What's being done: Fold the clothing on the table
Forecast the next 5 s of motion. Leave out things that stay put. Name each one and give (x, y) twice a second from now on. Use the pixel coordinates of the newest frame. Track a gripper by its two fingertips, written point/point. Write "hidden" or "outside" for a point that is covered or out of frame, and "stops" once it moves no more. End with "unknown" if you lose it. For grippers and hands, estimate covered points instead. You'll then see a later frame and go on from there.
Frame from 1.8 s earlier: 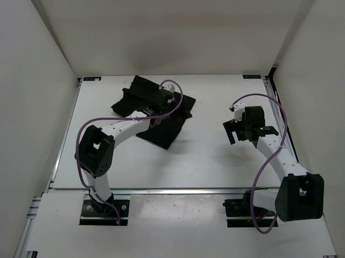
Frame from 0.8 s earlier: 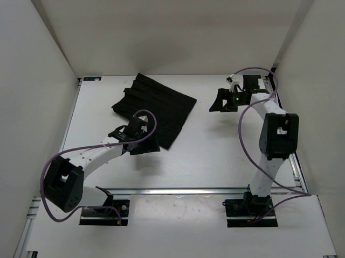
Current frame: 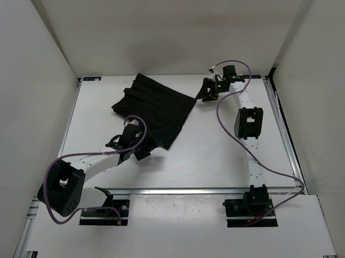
black pleated skirt: (156, 109) (153, 110) (170, 113) (187, 114) (188, 114) (186, 117) (183, 120) (180, 122) (182, 101) (178, 117) (180, 135)
robot's left gripper: (151, 153)/(163, 145) (149, 153)/(160, 143) (143, 154)/(155, 144) (162, 150)/(176, 145) (176, 150)/(187, 143) (174, 151)/(174, 151) (167, 155)/(167, 155) (164, 157)/(164, 157) (154, 136)/(154, 136) (160, 84)/(160, 84) (146, 169)/(148, 168)
robot's right gripper: (195, 99)/(201, 101) (185, 106)/(189, 107) (201, 113)/(201, 113) (210, 112)/(220, 117) (225, 116)/(234, 124) (221, 124)/(232, 129) (219, 129)/(231, 132) (216, 131)/(221, 131) (217, 114)/(217, 114) (224, 70)/(224, 70) (220, 158)/(220, 159)

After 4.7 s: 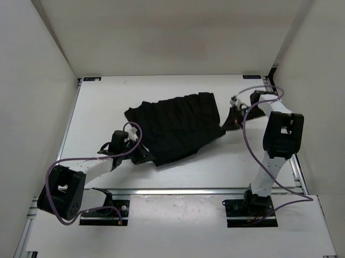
black pleated skirt: (176, 126) (183, 141) (183, 141) (183, 141) (183, 136) stops
robot's left gripper: (154, 158)/(154, 158) (136, 168)/(147, 161) (138, 147)/(142, 145) (150, 127)/(150, 127) (152, 112)/(154, 111) (152, 102)/(168, 107) (135, 157)/(149, 154) (136, 162)/(150, 157) (139, 158)/(151, 154) (142, 157)/(153, 153) (150, 160)/(150, 160)
robot's right gripper: (220, 130)/(220, 130) (224, 151)/(235, 156) (214, 131)/(214, 131) (208, 130)/(208, 130) (208, 117)/(210, 118) (218, 133)/(227, 135) (220, 150)/(228, 155) (219, 157)/(228, 164) (211, 163)/(221, 168) (210, 166)/(216, 168) (216, 166)/(216, 166)

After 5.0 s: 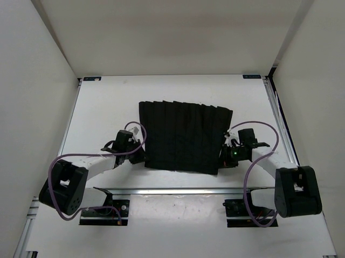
black pleated skirt: (184, 137) (182, 138) (184, 135) (184, 128) (184, 122) (184, 116) (184, 115) (184, 116) (184, 116) (184, 116) (185, 111)
robot's left gripper: (149, 159)/(149, 159) (149, 161)/(149, 161) (149, 149)/(149, 149) (152, 149)/(152, 149) (149, 112)/(148, 99) (140, 83)/(144, 70) (150, 109)/(162, 104) (149, 110)/(162, 106) (149, 110)/(162, 108) (150, 112)/(157, 110) (154, 106)/(154, 106)
robot's right gripper: (215, 167)/(215, 167) (219, 158)/(219, 158) (226, 140)/(226, 140) (226, 136)/(226, 136) (220, 90)/(224, 97) (231, 89)/(239, 91) (206, 95)/(213, 93) (200, 97)/(208, 94) (198, 98)/(204, 96) (201, 97)/(201, 97) (206, 88)/(206, 88)

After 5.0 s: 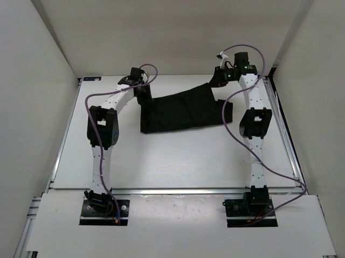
black pleated skirt: (185, 111) (186, 117) (188, 126) (186, 128) (186, 129) (190, 127) (191, 127) (191, 127) (190, 128) (187, 129) (185, 131)
robot's left gripper: (154, 106)/(154, 105) (158, 109)/(158, 109) (157, 119)/(159, 119) (159, 119)/(161, 119) (154, 118)/(158, 117) (154, 111)/(166, 110) (160, 113)/(171, 113) (157, 115)/(166, 116) (163, 116)/(163, 116) (155, 121)/(155, 121) (152, 124)/(152, 124)
robot's right gripper: (207, 87)/(207, 87) (217, 96)/(217, 96) (223, 117)/(223, 117) (218, 118)/(218, 118) (219, 117)/(219, 117) (221, 108)/(221, 108) (220, 109)/(220, 109) (220, 109)/(220, 109) (220, 109)/(220, 109) (221, 111)/(221, 111) (221, 115)/(221, 115)

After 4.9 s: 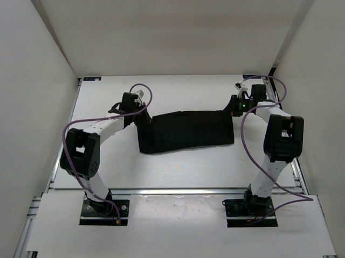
black pleated skirt: (185, 131) (184, 131) (182, 130) (182, 130) (180, 130) (178, 130) (178, 130) (178, 130) (177, 130) (176, 130) (183, 128)
robot's left gripper: (152, 123)/(152, 123) (151, 121)/(151, 121) (133, 115)/(144, 108) (176, 126)/(176, 126) (168, 137)/(168, 137) (173, 111)/(173, 111) (156, 133)/(156, 133) (152, 134)/(152, 134) (148, 135)/(148, 135) (146, 133)/(146, 133) (149, 134)/(149, 134)
robot's right gripper: (221, 114)/(221, 114) (219, 114)/(219, 114) (224, 101)/(227, 101) (209, 120)/(209, 120) (205, 139)/(205, 139) (210, 125)/(218, 127) (217, 144)/(225, 155) (223, 131)/(229, 143) (210, 123)/(217, 133) (210, 134)/(210, 134) (219, 128)/(219, 128)

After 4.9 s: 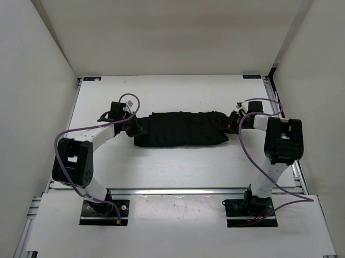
black pleated skirt: (182, 129) (188, 125) (184, 124) (176, 125) (172, 125) (172, 126) (173, 127) (173, 127) (172, 122) (169, 120) (167, 120)
robot's left gripper: (147, 133)/(147, 133) (146, 134)/(146, 134) (145, 129)/(145, 129) (151, 128)/(151, 128) (147, 129)/(147, 129) (145, 120)/(153, 114) (151, 143)/(159, 132) (153, 136)/(161, 124) (161, 126)/(162, 125) (165, 107)/(165, 107) (126, 116)/(134, 105)
robot's right gripper: (217, 130)/(217, 130) (220, 118)/(220, 118) (201, 115)/(201, 115) (180, 116)/(180, 116) (146, 123)/(152, 118) (191, 99)/(197, 99) (204, 98)/(210, 99) (209, 97)/(214, 98) (211, 97)/(217, 99) (214, 99)/(220, 101) (217, 100)/(222, 102)

